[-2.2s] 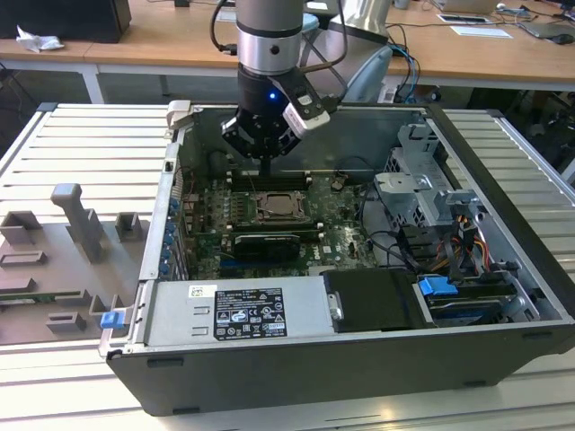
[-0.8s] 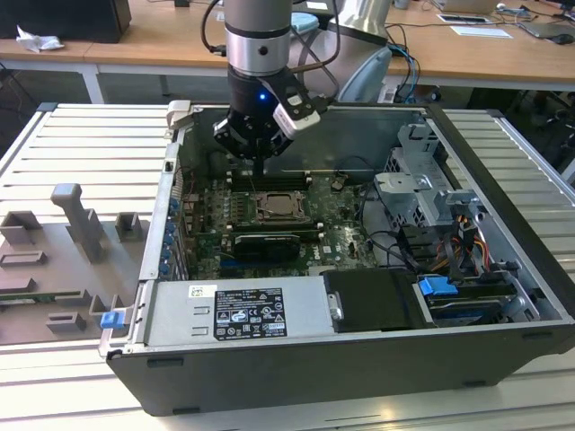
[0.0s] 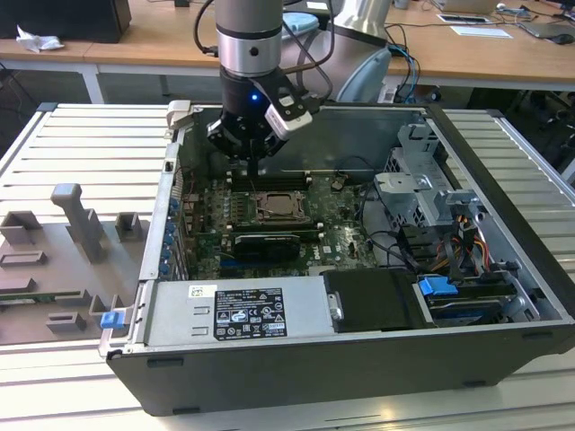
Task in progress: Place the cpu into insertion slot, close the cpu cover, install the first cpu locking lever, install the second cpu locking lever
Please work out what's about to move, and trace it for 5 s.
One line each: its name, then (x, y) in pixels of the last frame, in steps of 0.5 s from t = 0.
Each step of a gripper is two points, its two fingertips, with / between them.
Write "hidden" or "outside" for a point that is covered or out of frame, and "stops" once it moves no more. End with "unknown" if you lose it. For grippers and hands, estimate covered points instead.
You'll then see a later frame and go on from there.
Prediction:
gripper: (254, 191)/(253, 191) (248, 192)/(248, 193) (242, 193)/(242, 193) (237, 194)/(237, 194) (233, 194)/(233, 194) (233, 194)/(233, 194) (234, 190)/(234, 190) (240, 185)/(239, 185) (244, 184)/(243, 184) (247, 184)/(246, 184) (248, 185)/(248, 185)

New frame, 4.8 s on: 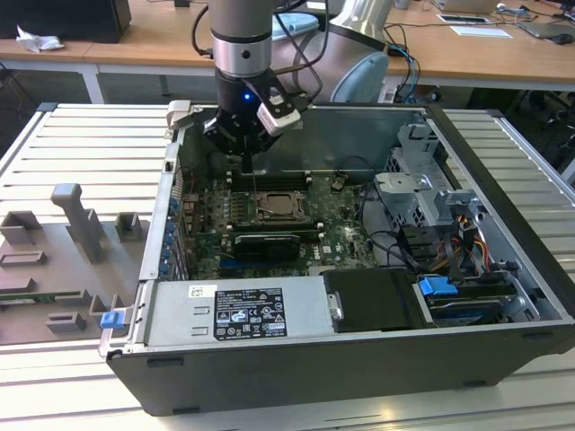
metal CPU locking lever: (255, 182) (261, 183) (267, 183) (273, 184) stops
gripper: (248, 185)/(247, 185) (250, 186)/(249, 186) (255, 186)/(255, 186) (259, 186)/(258, 186) (264, 187)/(264, 187) (267, 186)/(267, 186) (272, 188)/(271, 188) (273, 188)/(273, 188) stops

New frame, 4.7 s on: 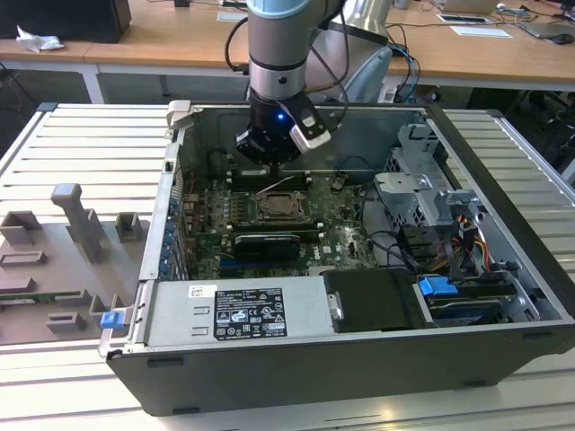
gripper: (275, 190)/(275, 191) (276, 191)/(275, 191) (276, 191)/(276, 191) (276, 191)/(276, 191) (277, 192)/(277, 192) (281, 192)/(281, 192) (285, 194)/(284, 194) (286, 195)/(286, 195) (288, 195)/(287, 195) stops

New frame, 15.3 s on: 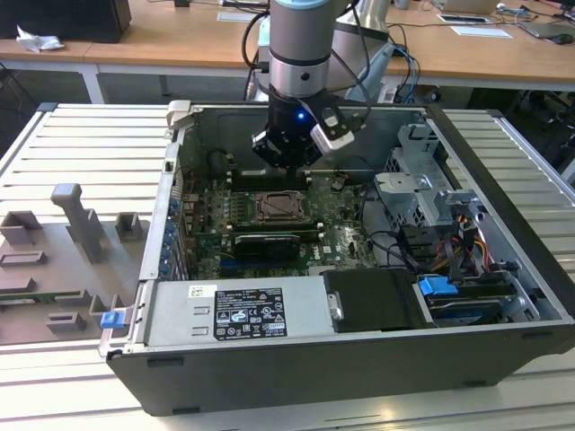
gripper: (293, 194)/(292, 194) (293, 193)/(293, 193) (294, 197)/(293, 197) (294, 199)/(294, 199) (295, 196)/(294, 196) (296, 202)/(295, 202) (295, 208)/(295, 208) (295, 215)/(295, 215) (296, 217)/(295, 217) (296, 219)/(296, 219) (296, 222)/(296, 222)

